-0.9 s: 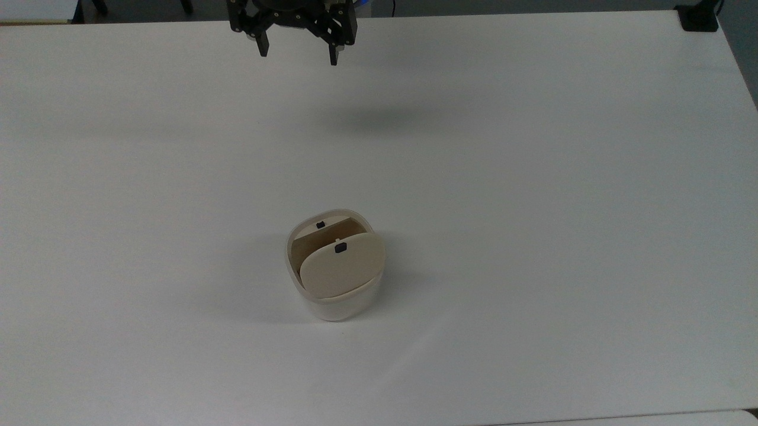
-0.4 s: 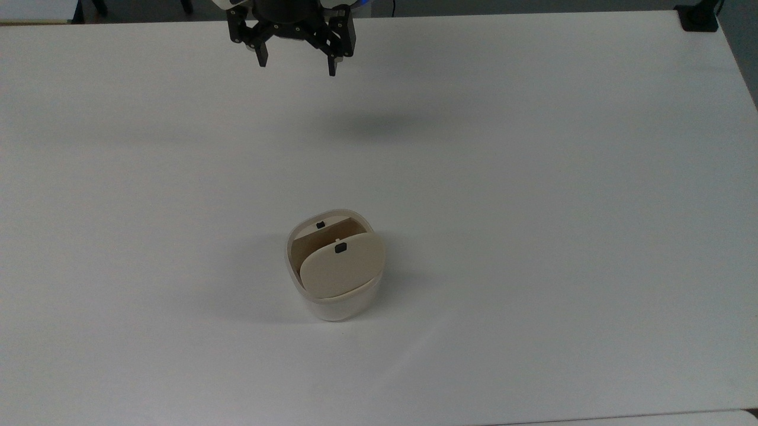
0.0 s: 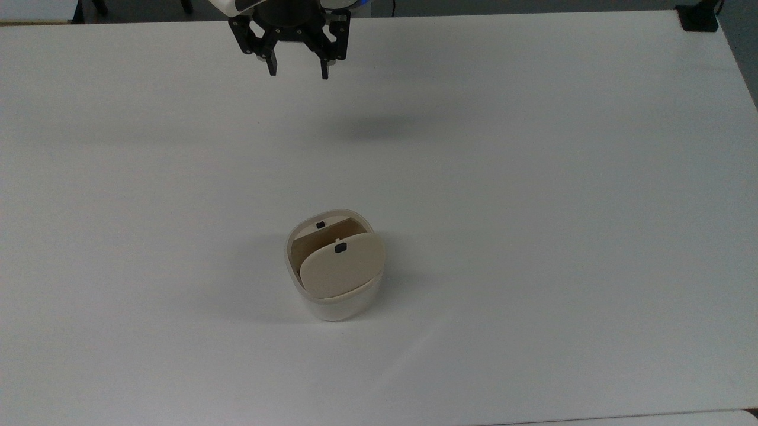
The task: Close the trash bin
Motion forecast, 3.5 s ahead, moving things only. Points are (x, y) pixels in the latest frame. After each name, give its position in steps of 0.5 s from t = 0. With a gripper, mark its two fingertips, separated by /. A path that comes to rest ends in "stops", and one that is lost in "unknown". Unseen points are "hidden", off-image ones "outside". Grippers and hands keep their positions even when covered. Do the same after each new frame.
beige trash bin lid: (342, 265) (342, 265) (342, 265) (342, 264) (338, 258) stops
gripper: (277, 72)/(324, 75) (301, 137)/(302, 137) (318, 228)/(319, 228) (346, 264)/(346, 264) (335, 230)/(336, 230) (336, 222)/(337, 222) (336, 221)/(337, 221) (306, 129)/(349, 126)

